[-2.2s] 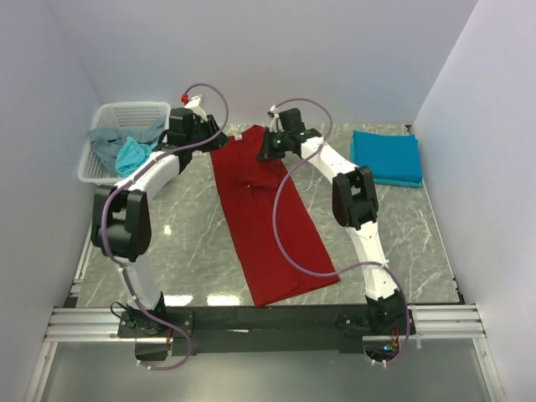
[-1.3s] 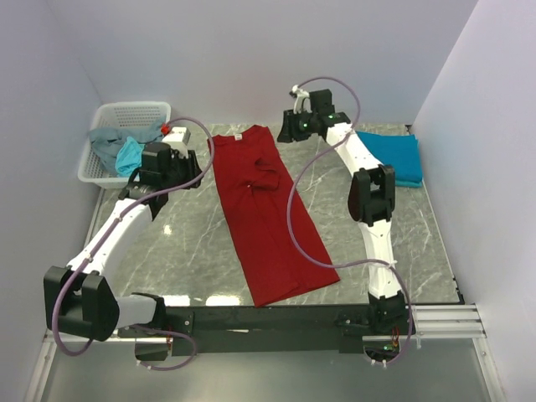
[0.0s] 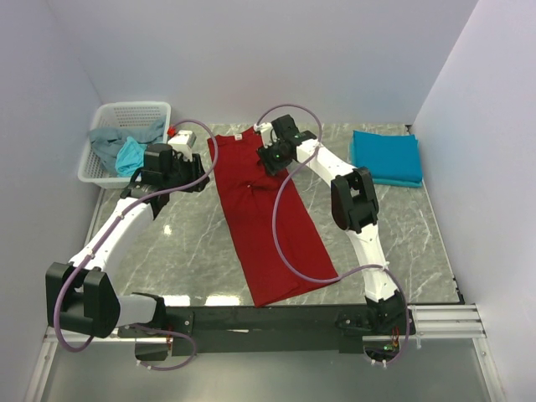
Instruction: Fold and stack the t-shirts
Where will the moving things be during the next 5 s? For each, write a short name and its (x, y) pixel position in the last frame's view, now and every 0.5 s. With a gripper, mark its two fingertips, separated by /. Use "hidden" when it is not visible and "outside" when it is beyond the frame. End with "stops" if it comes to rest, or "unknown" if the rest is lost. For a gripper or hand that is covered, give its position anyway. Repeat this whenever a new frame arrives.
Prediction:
robot's left gripper: (199, 177)/(209, 179) (200, 178)/(210, 179) (200, 178)/(210, 179) (200, 178)/(210, 179) (202, 179)/(212, 180) (222, 188)/(232, 192) (255, 189)/(261, 198) (271, 181)/(274, 190) (271, 186)/(271, 186) (264, 176)/(265, 178) (264, 176)/(264, 176)
robot's right gripper: (267, 174)/(274, 169) (264, 170)/(272, 165) (253, 170)/(260, 166) (261, 165)/(261, 165) (290, 145)/(294, 144) (289, 156)/(294, 155) (297, 155)/(301, 155) stops

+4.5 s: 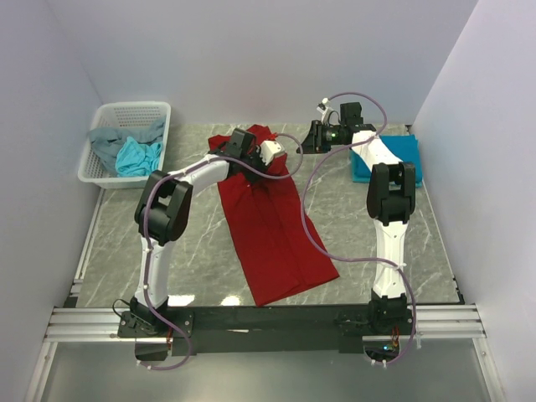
robot's left gripper: (263, 176)/(265, 178) (262, 175)/(262, 175) (210, 170)/(213, 170) (213, 162)/(220, 161) (233, 161)/(240, 164) (231, 163)/(238, 167) (229, 157)/(235, 160) (232, 159)/(239, 163) (232, 160)/(236, 163) stops
robot's right gripper: (297, 152)/(300, 152) (297, 152)/(300, 152) (296, 153)/(299, 154) (260, 155)/(266, 154) (278, 154)/(283, 155) (282, 160)/(288, 161) stops

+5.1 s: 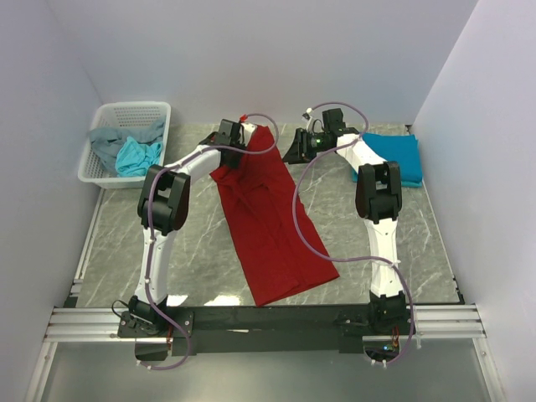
robot's left gripper: (234, 162)/(234, 162) (253, 148)/(253, 148) (285, 155)/(293, 158) (258, 155)/(274, 161) (251, 165)/(262, 169) (261, 172)/(261, 172) (267, 181)/(267, 181) (271, 176)/(276, 179) (248, 173)/(257, 177) (222, 171)/(233, 176) (209, 181)/(222, 187)
robot's right gripper: (283, 161)/(288, 163) (286, 160)/(291, 162) (296, 157)/(301, 160) (297, 157)/(302, 159) (295, 158)/(300, 160) (295, 158)/(300, 160) (295, 158)/(300, 160) (294, 156)/(299, 158) (278, 146)/(284, 148) (278, 152)/(285, 155) (278, 153)/(278, 153)

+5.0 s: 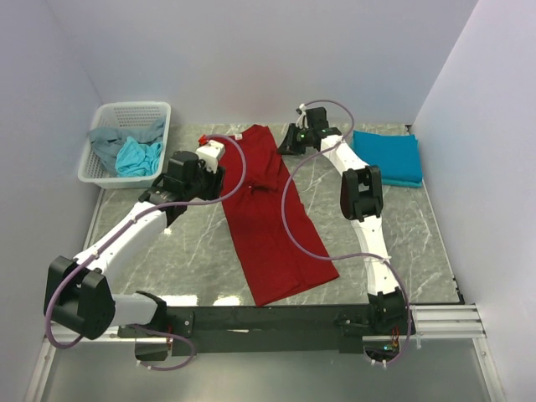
robot's left gripper: (209, 181)/(223, 187) (208, 183)/(222, 189) (208, 183)/(222, 189) (210, 184)/(224, 191) (211, 185)/(225, 191) (211, 185)/(225, 191) (211, 185)/(225, 191) (197, 178)/(222, 184) (210, 151)/(223, 147) (210, 147)/(215, 145) (205, 145)/(205, 145)
robot's right gripper: (277, 153)/(278, 153) (282, 150)/(282, 150) (283, 143)/(283, 143) (285, 143)/(285, 143) (282, 148)/(282, 148) (272, 148)/(272, 148) (252, 157)/(254, 156) (255, 153)/(260, 152) (283, 180)/(293, 167) (291, 194)/(298, 185) (299, 193)/(307, 185)

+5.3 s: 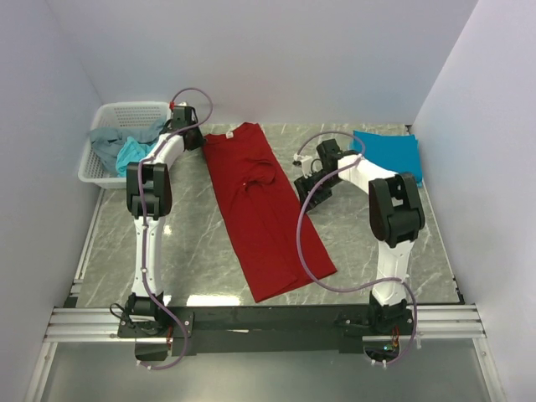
robot's left gripper: (202, 144)/(202, 144) (199, 144)/(199, 144) (201, 143)/(203, 142) (189, 113)/(207, 106) (239, 176)/(257, 187) (259, 290)/(273, 306) (256, 290)/(269, 302) (259, 287)/(270, 299) (267, 290)/(267, 290) (260, 295)/(260, 295) (259, 293)/(259, 293)
robot's right gripper: (302, 212)/(311, 207) (301, 216)/(301, 216) (300, 218)/(306, 216) (311, 201)/(320, 192) (317, 230)/(319, 206) (333, 251)/(329, 227) (329, 261)/(324, 241) (329, 260)/(324, 241) (332, 275)/(325, 255) (323, 274)/(315, 260) (318, 267)/(318, 267)

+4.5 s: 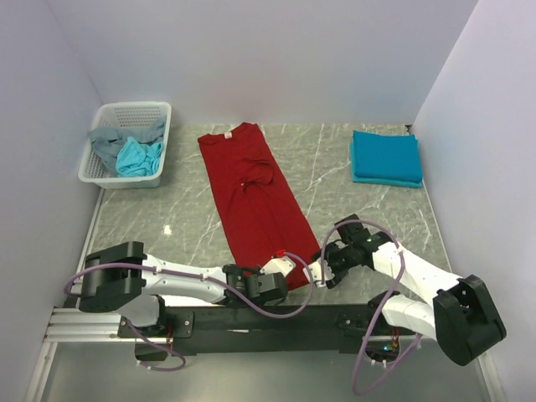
red t-shirt: (259, 212) (257, 209) (252, 199) (248, 186) (247, 183) (247, 182) (247, 182) (247, 182) (247, 182) (247, 181) (249, 186)
robot's left gripper: (260, 295)/(260, 295) (259, 293)/(259, 293) (251, 254)/(251, 254) (225, 196)/(225, 196) (224, 178)/(224, 178) (202, 166)/(223, 166) (218, 183)/(235, 198) (232, 229)/(238, 242) (228, 225)/(232, 233) (226, 226)/(227, 228) (230, 234)/(230, 234)
robot's right gripper: (323, 274)/(315, 260) (318, 267)/(318, 267) (301, 237)/(301, 237) (272, 177)/(272, 177) (270, 169)/(270, 169) (270, 154)/(282, 143) (296, 187)/(299, 169) (297, 224)/(293, 205) (291, 223)/(285, 205) (286, 211)/(284, 206) (287, 215)/(287, 215)

